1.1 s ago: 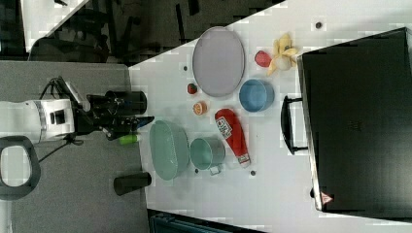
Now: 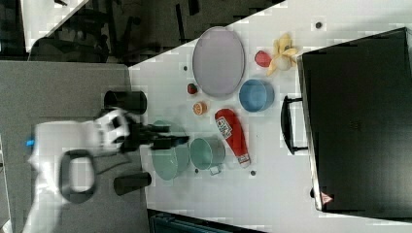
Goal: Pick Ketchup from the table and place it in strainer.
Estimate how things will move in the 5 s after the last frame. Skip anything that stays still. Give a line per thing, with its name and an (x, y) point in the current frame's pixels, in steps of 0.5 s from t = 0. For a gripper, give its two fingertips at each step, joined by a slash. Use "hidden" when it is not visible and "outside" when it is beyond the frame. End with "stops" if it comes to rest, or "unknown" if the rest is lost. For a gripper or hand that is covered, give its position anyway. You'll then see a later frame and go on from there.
red ketchup bottle: (232, 135) (232, 135) (232, 135) (232, 134) (232, 132) (203, 129) (173, 129) (160, 139) (148, 149) (152, 152) (163, 152)
black robot gripper: (189, 139)/(169, 129) (211, 131)/(197, 126) (229, 126)/(219, 124) (233, 129)/(224, 126) (237, 131)/(228, 128) (208, 128)/(199, 126) (178, 127)/(170, 127) (165, 138)/(158, 138) (152, 150)/(146, 150) (156, 155)/(150, 154) (164, 155)/(155, 154)

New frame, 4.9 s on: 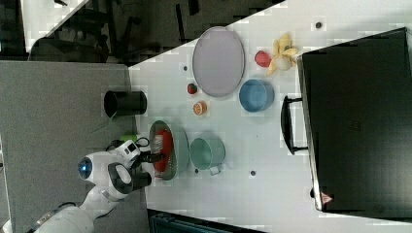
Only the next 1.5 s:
black robot gripper: (165, 156)/(158, 155) (161, 151)/(147, 148) (161, 145)/(145, 133) (162, 141)/(144, 122)

